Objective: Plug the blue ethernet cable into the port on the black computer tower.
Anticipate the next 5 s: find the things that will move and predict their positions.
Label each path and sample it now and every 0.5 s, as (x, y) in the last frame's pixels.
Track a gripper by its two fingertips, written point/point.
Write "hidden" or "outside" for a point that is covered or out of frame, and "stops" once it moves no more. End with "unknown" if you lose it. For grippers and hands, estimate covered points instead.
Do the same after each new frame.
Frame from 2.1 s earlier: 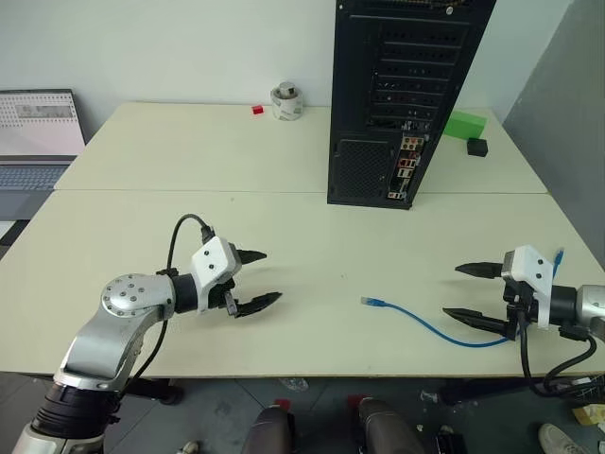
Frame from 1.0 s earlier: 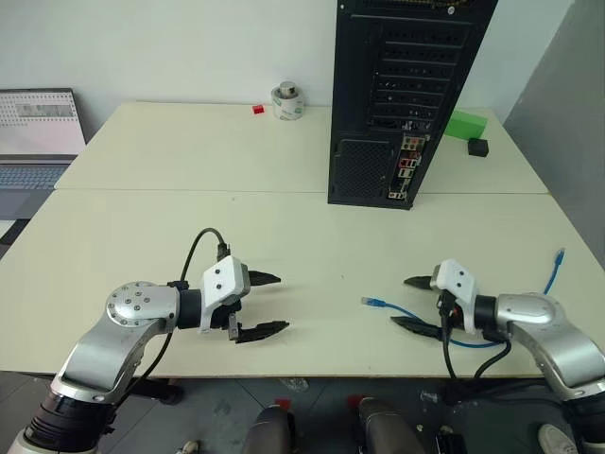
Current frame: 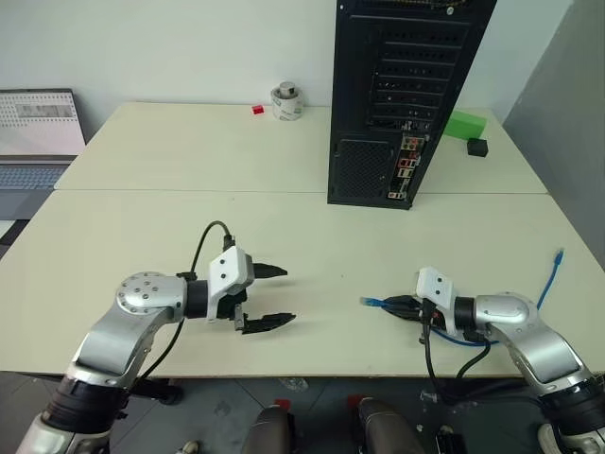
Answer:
blue ethernet cable: (475, 320) (452, 305) (442, 304) (441, 303) (438, 296) (435, 287) (432, 278) (430, 279) (428, 281) (430, 280) (444, 267)
left gripper: (288, 273)/(296, 316) (315, 267)/(319, 306) (326, 268)/(329, 298) (330, 279)/(331, 287) (329, 268)/(329, 276) (328, 253)/(326, 263) (327, 239)/(323, 251) (329, 237)/(326, 249) (331, 236)/(330, 248) (323, 223)/(328, 244) (301, 195)/(318, 223)
right gripper: (382, 301)/(381, 306) (353, 283)/(352, 289) (343, 281)/(343, 288) (341, 280)/(341, 288) (340, 268)/(336, 281) (338, 254)/(328, 272) (337, 239)/(321, 264) (336, 238)/(326, 256) (336, 240)/(330, 251) (344, 231)/(341, 238) (383, 187)/(378, 192)

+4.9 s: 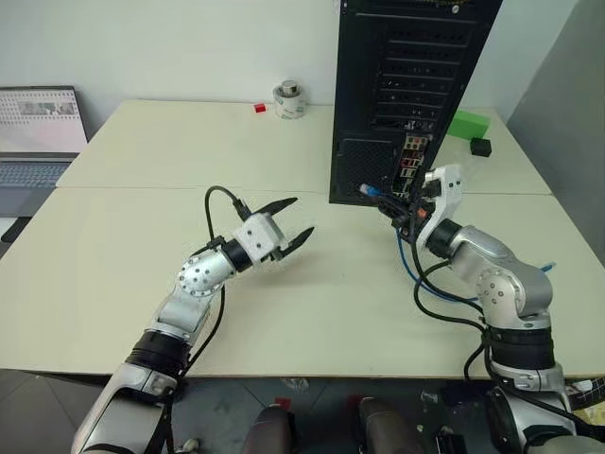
blue ethernet cable: (441, 269) (458, 260) (461, 261) (461, 262) (462, 262) (462, 263) (462, 263) (462, 263) (460, 261) (453, 257) (448, 254)
left gripper: (298, 198)/(315, 227) (315, 185)/(333, 206) (322, 189)/(339, 211) (324, 190)/(341, 213) (324, 190)/(340, 213) (324, 189)/(340, 212) (323, 187)/(339, 211) (322, 187)/(339, 211) (322, 188)/(338, 212) (320, 191)/(335, 214) (314, 186)/(330, 208)
right gripper: (377, 192)/(372, 198) (406, 168)/(400, 170) (406, 165)/(400, 167) (406, 164)/(400, 166) (406, 165)/(400, 167) (406, 166)/(400, 168) (406, 164)/(399, 166) (406, 163)/(400, 165) (403, 161)/(397, 163) (397, 160)/(391, 162) (396, 160)/(386, 162)

